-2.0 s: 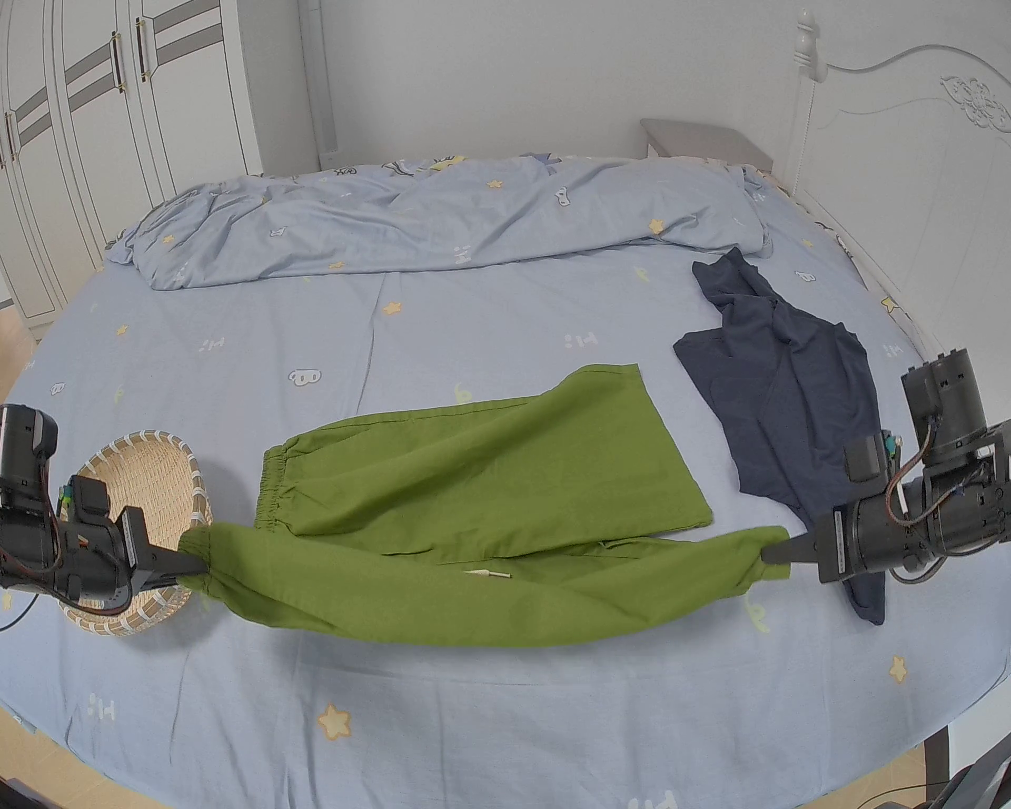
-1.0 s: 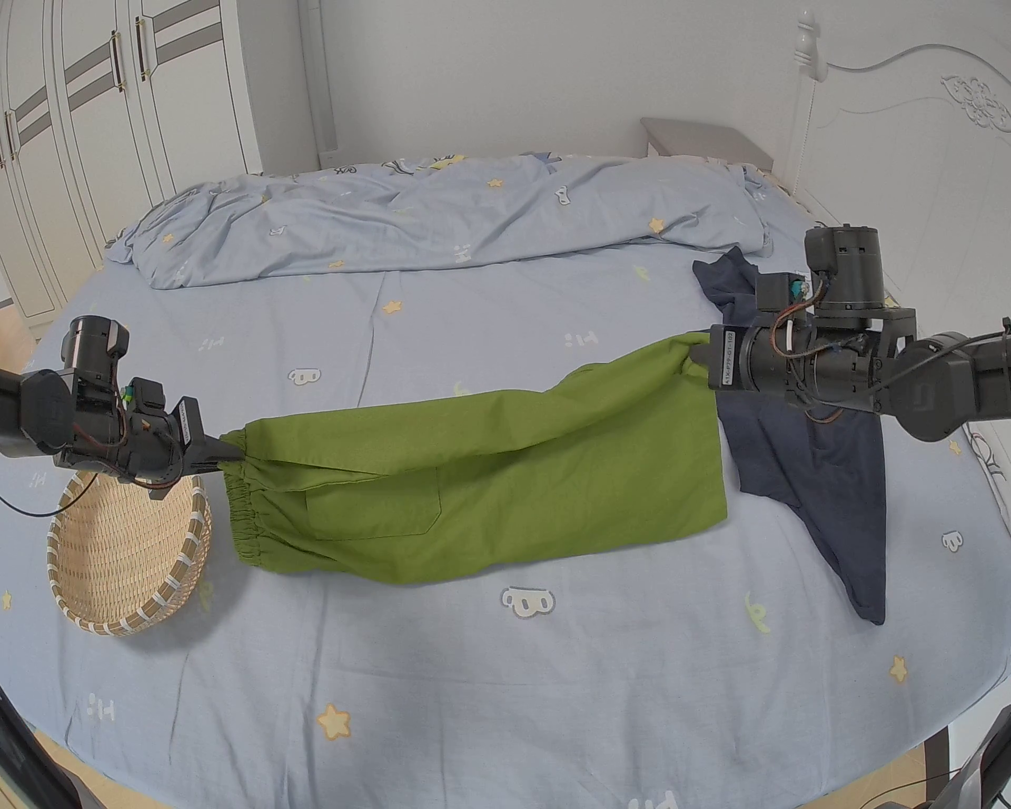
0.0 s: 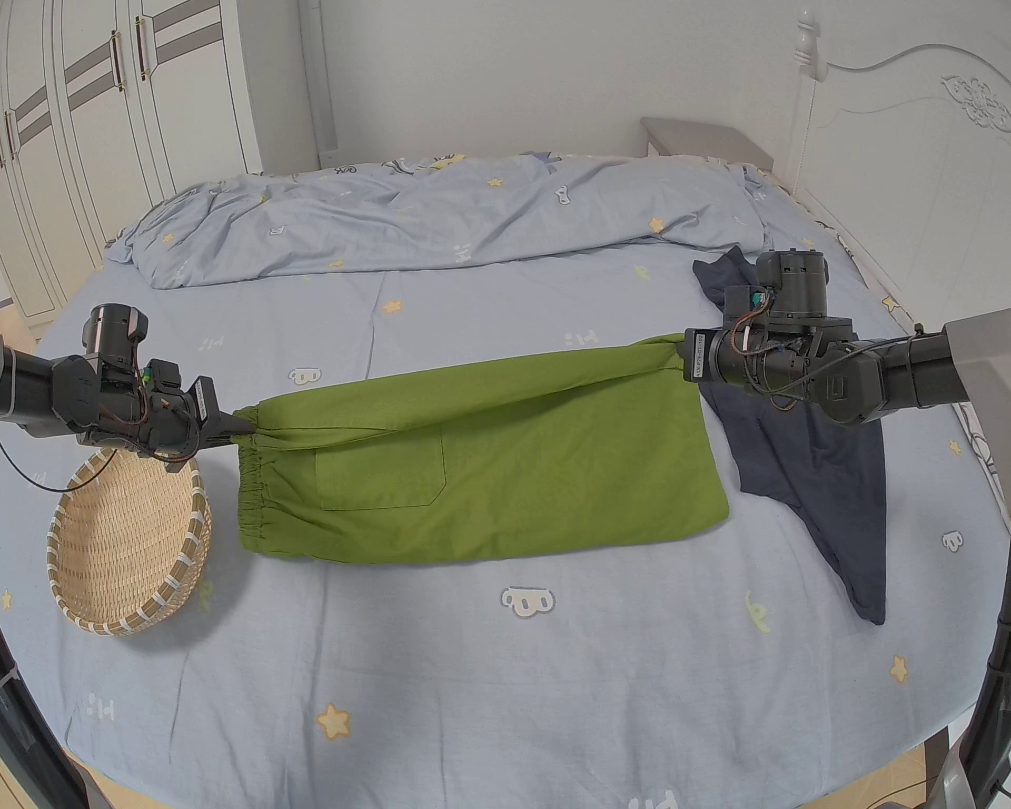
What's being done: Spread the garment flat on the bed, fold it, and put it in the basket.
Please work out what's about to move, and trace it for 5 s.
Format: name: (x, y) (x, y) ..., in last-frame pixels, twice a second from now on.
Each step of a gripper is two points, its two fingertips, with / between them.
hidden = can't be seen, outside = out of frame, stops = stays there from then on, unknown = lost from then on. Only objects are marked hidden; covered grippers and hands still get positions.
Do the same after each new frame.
robot's left gripper: (245, 433)/(249, 429) (251, 426)/(255, 422) (248, 422)/(252, 418) (252, 418)/(257, 414) (250, 431)/(254, 427) (252, 441)/(257, 437) (245, 443)/(280, 417) (267, 417)/(311, 375) (236, 415)/(278, 371) (263, 407)/(312, 362) (303, 435)/(356, 396)
robot's right gripper: (687, 347)/(692, 347) (681, 357)/(685, 357) (671, 350)/(675, 350) (667, 357)/(671, 357) (661, 365)/(665, 365) (661, 370)/(665, 370) (631, 377)/(689, 374) (639, 390)/(700, 387) (661, 385)/(722, 389) (704, 393)/(764, 406) (709, 388)/(769, 402)

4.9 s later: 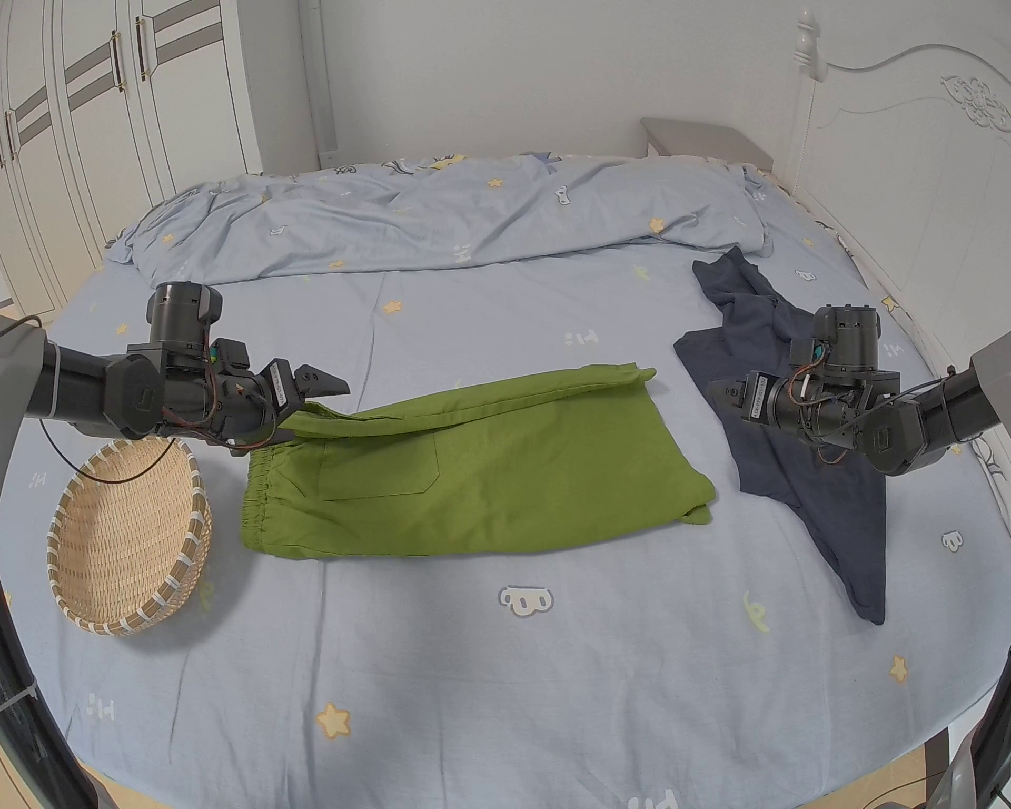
green pants: (479, 469) (475, 465) (469, 452) (466, 449) (468, 453) (469, 455) (469, 455) (469, 455) (469, 455) (466, 453) (461, 450)
robot's left gripper: (296, 430)/(349, 390) (312, 409)/(362, 370) (325, 381)/(370, 340) (316, 358)/(357, 308) (280, 409)/(321, 351) (250, 476)/(291, 425) (254, 483)/(294, 437) (262, 494)/(296, 447) (282, 475)/(289, 464) (280, 459)/(285, 452) (275, 443)/(280, 435)
robot's right gripper: (710, 388)/(770, 402) (708, 390)/(768, 404) (710, 390)/(770, 405) (710, 389)/(770, 404) (710, 379)/(770, 394) (709, 381)/(768, 395) (707, 383)/(767, 398) (709, 383)/(768, 397) (710, 381)/(769, 395) (711, 401)/(767, 421) (690, 424)/(735, 454)

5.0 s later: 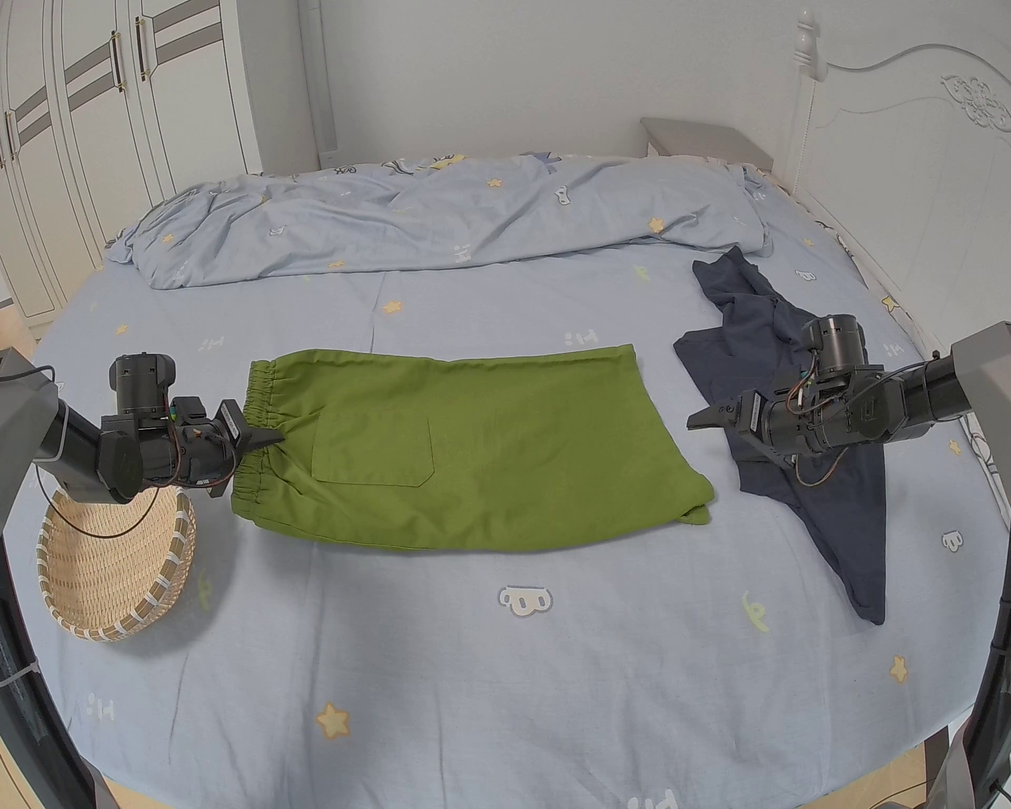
green pants: (461, 450) (461, 450) (461, 450) (461, 450) (460, 450) (460, 449) (468, 479) (464, 551) (451, 554) (439, 537) (430, 527)
robot's left gripper: (275, 443)/(280, 435) (275, 442)/(280, 434) (274, 442)/(279, 434) (274, 442)/(279, 434) (273, 443)/(278, 435) (272, 444)/(277, 436) (270, 487)/(276, 481) (251, 548)/(257, 544) (239, 555)/(245, 551) (229, 523)/(235, 518) (221, 520)/(227, 516)
robot's right gripper: (690, 424)/(735, 454) (665, 447)/(705, 483) (645, 469)/(687, 504) (641, 477)/(682, 509) (655, 486)/(678, 505) (674, 480)/(679, 484) (691, 502)/(697, 506) (706, 617)/(713, 618) (706, 587)/(713, 587) (681, 540)/(688, 540) (665, 539)/(672, 539)

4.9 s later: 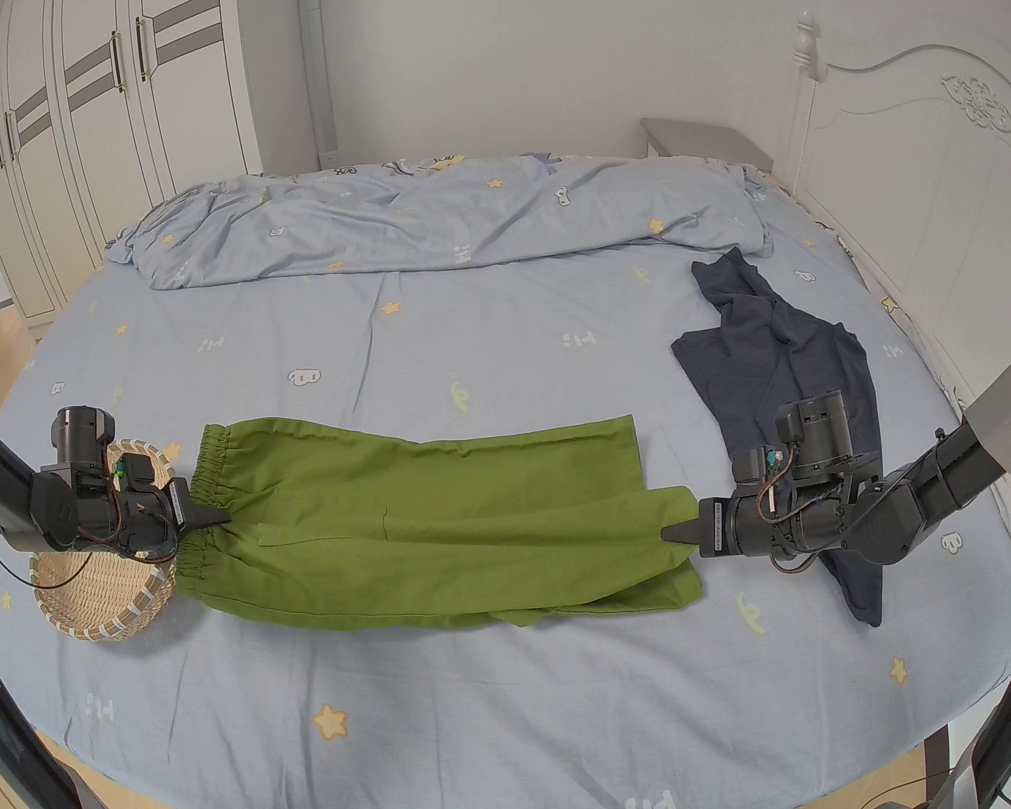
green pants: (430, 526) (432, 530) (433, 533) (434, 536) (434, 536) (434, 537) (434, 537) (455, 565) (472, 600) (475, 633) (464, 633)
robot's left gripper: (220, 520)/(226, 515) (223, 523)/(230, 518) (223, 523)/(229, 518) (224, 524)/(230, 519) (225, 524)/(231, 520) (225, 524)/(231, 519) (225, 524)/(231, 519) (227, 527)/(233, 522) (245, 588)/(252, 584) (240, 609)/(247, 607) (229, 586)/(237, 584)
robot's right gripper: (666, 532)/(673, 532) (682, 581)/(688, 581) (660, 569)/(714, 567) (659, 562)/(704, 574) (650, 580)/(695, 592) (645, 588)/(689, 600) (674, 590)/(679, 591) (702, 588)/(706, 589) (758, 670)/(762, 669) (757, 694)/(768, 691) (736, 660)/(777, 651)

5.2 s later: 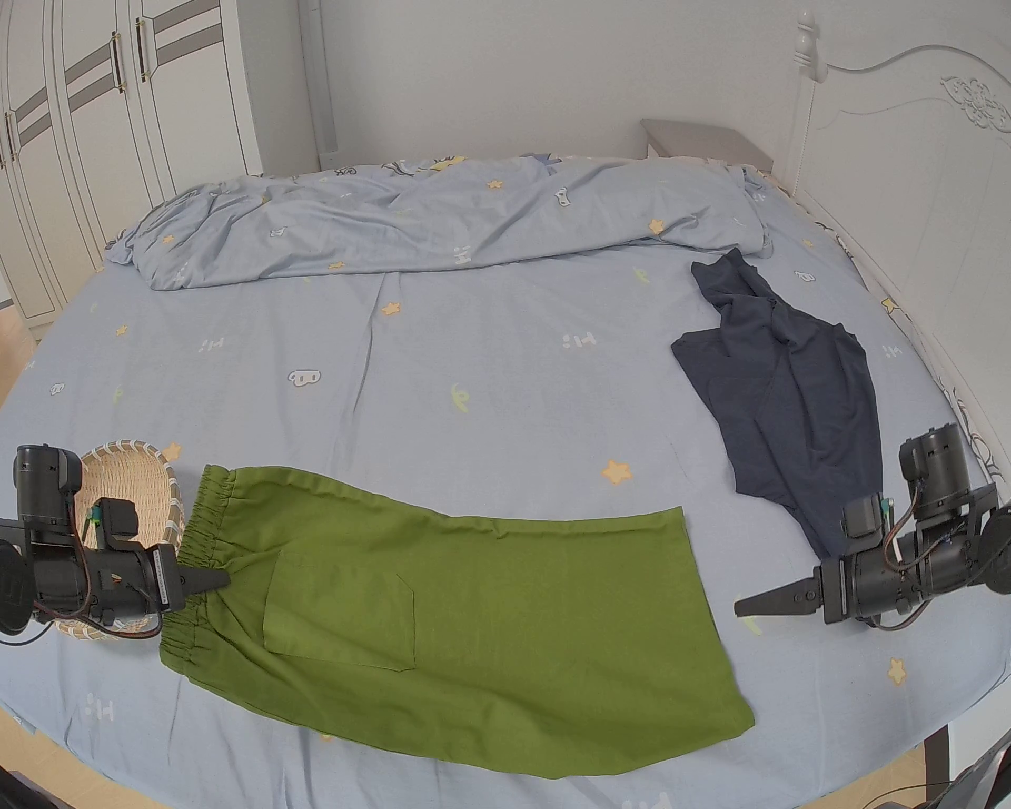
green pants: (460, 630) (419, 635) (455, 638) (513, 649) (546, 667) (548, 665) (551, 664) (553, 664) (555, 664) (546, 657) (513, 636)
robot's left gripper: (218, 578)/(226, 576) (170, 560)/(179, 560) (278, 537)/(292, 539) (488, 537)/(509, 538) (557, 593)/(577, 594) (557, 580)/(683, 574) (509, 533)/(623, 495) (378, 600)/(453, 573) (395, 645)/(462, 631) (453, 665)/(523, 656) (502, 667)/(523, 665)
robot's right gripper: (738, 610)/(780, 603) (745, 571)/(790, 565) (748, 565)/(795, 560) (752, 560)/(801, 555) (753, 559)/(802, 555) (752, 562)/(801, 557) (721, 577)/(771, 570) (632, 672)/(685, 648) (599, 768)/(653, 738) (609, 766)/(663, 740) (610, 761)/(664, 736)

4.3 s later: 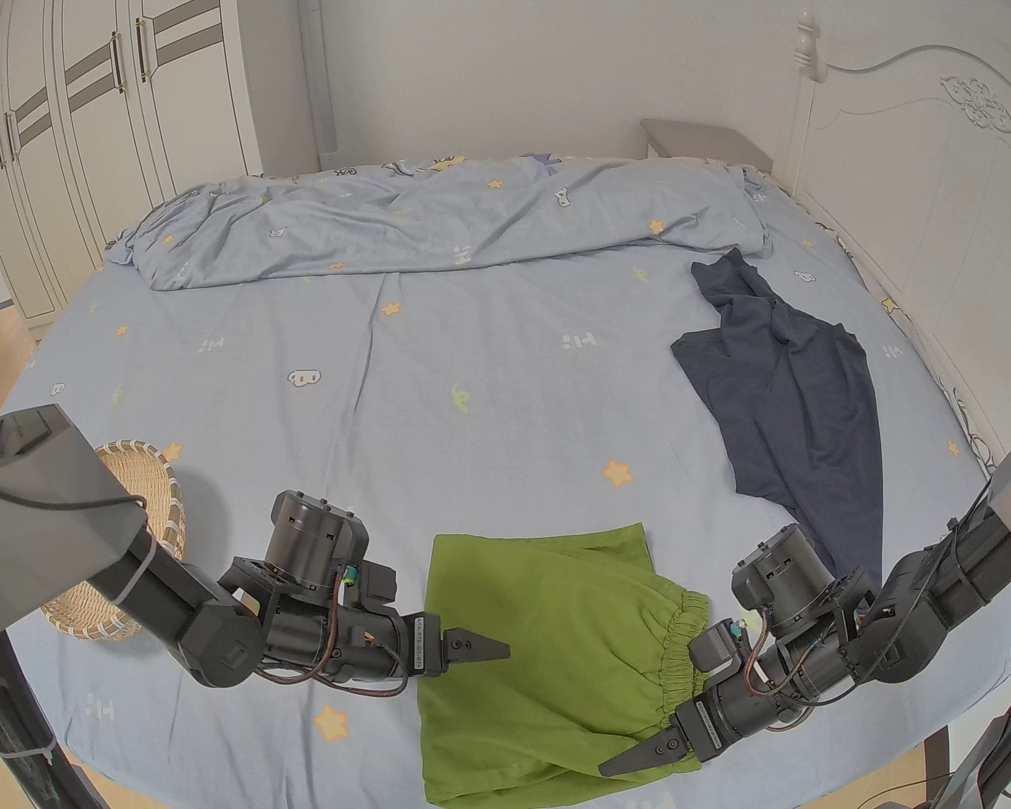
green pants: (559, 665) (526, 645) (493, 624) (460, 604) (429, 620) (343, 616) (347, 624) (346, 577) (307, 513) (251, 493) (251, 528)
woven basket: (107, 540) (107, 540) (107, 540) (107, 540) (112, 541) (142, 547) (196, 559) (222, 565) (234, 568) stops
robot's left gripper: (435, 659)/(505, 650) (480, 667)/(547, 659) (497, 639)/(504, 637) (431, 566)/(438, 563) (392, 625)/(400, 624) (314, 581)/(321, 580) (321, 590)/(327, 590) (359, 590)/(366, 595) (290, 459)/(297, 462) (194, 396)/(199, 396) (189, 511)/(194, 511)
robot's right gripper: (605, 768)/(659, 740) (610, 765)/(664, 739) (620, 723)/(672, 701) (731, 530)/(773, 539) (738, 516)/(779, 527) (741, 514)/(782, 525) (741, 515)/(782, 526) stops

